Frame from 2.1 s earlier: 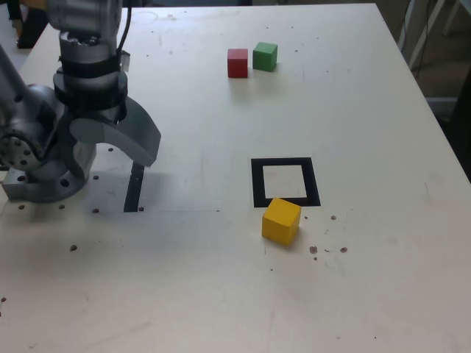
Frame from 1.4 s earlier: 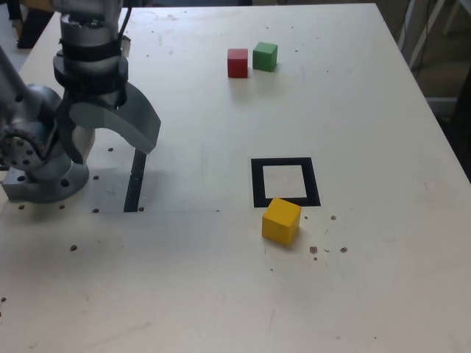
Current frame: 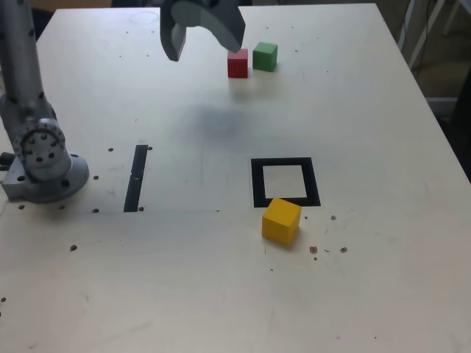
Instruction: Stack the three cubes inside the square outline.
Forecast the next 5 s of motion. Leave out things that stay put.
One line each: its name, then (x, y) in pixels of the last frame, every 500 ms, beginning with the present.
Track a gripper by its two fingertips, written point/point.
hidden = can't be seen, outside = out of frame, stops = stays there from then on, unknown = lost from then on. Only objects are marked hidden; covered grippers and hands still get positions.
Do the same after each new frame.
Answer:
red cube: (238, 63) (238, 63) (238, 63) (238, 63) (238, 63) (238, 63) (237, 63) (235, 63) (233, 54) (237, 41) (247, 73)
gripper: (240, 66)/(183, 53) (246, 64)/(195, 50) (247, 82)/(200, 65) (254, 90)/(208, 72) (259, 86)/(215, 69) (252, 85)/(212, 70) (250, 81)/(221, 70) (247, 78)/(227, 71) (243, 75)/(228, 70) (250, 49)/(232, 45) (253, 95)/(232, 90)

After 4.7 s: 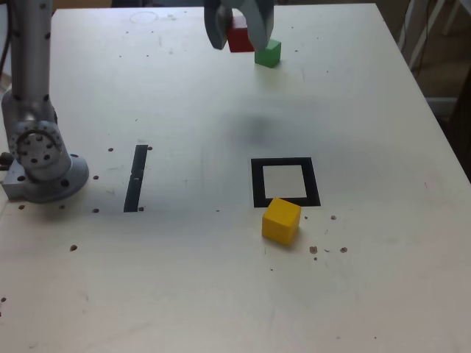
red cube: (241, 35) (251, 98) (268, 134) (281, 164) (283, 170) (283, 172) (282, 172) (280, 171) (280, 171) hidden hidden
gripper: (254, 53)/(234, 49) (262, 117)/(241, 112) (289, 168)/(267, 163) (289, 182)/(268, 178) (293, 185)/(270, 180) (302, 189)/(269, 181) (318, 188)/(258, 172) (338, 172)/(270, 156) (317, 195)/(250, 162) (314, 241)/(250, 202) (308, 261)/(256, 228)

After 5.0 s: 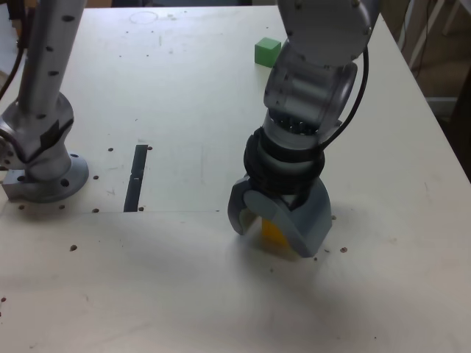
yellow cube: (281, 221) (281, 221) (273, 204) (265, 176) (273, 147) (280, 144) (281, 145) (283, 150) stops
gripper: (308, 261)/(256, 228) (288, 243)/(262, 226) (279, 238)/(262, 227) (270, 196)/(252, 186) (281, 158)/(262, 150) (289, 164)/(270, 157) (286, 164)/(267, 157) (296, 171)/(266, 160) (327, 185)/(266, 162) (318, 138)/(253, 119) (305, 63)/(244, 50)

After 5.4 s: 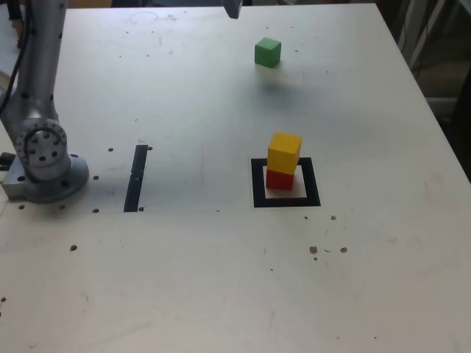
green cube: (268, 53) (268, 53) (268, 53) (267, 53) (266, 52) (268, 33) (275, 13) (277, 27) (268, 78) (274, 114) (280, 123)
gripper: (299, 17)/(243, 10) (293, 39)/(250, 17) (289, 62)/(251, 41) (279, 71)/(254, 58) (273, 60)/(259, 53) (271, 61)/(260, 56) (281, 25)/(268, 21) (296, 23)/(280, 19) (276, 93)/(258, 89) (281, 124)/(264, 118) (293, 136)/(271, 128)

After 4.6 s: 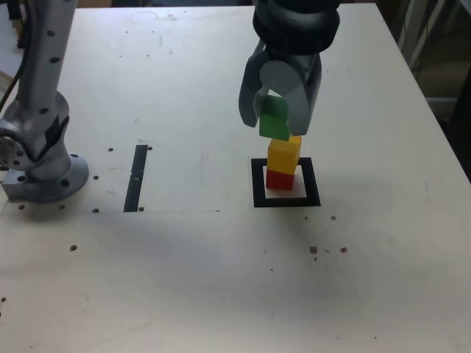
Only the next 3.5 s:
green cube: (276, 118) (281, 124) (282, 127) (282, 130) stops
gripper: (284, 127)/(267, 121) (295, 137)/(272, 129) (298, 134)/(274, 126) (314, 149)/(269, 132) (332, 151)/(266, 126) (302, 106)/(227, 88) (189, 110)/(117, 90) (152, 145)/(85, 127)

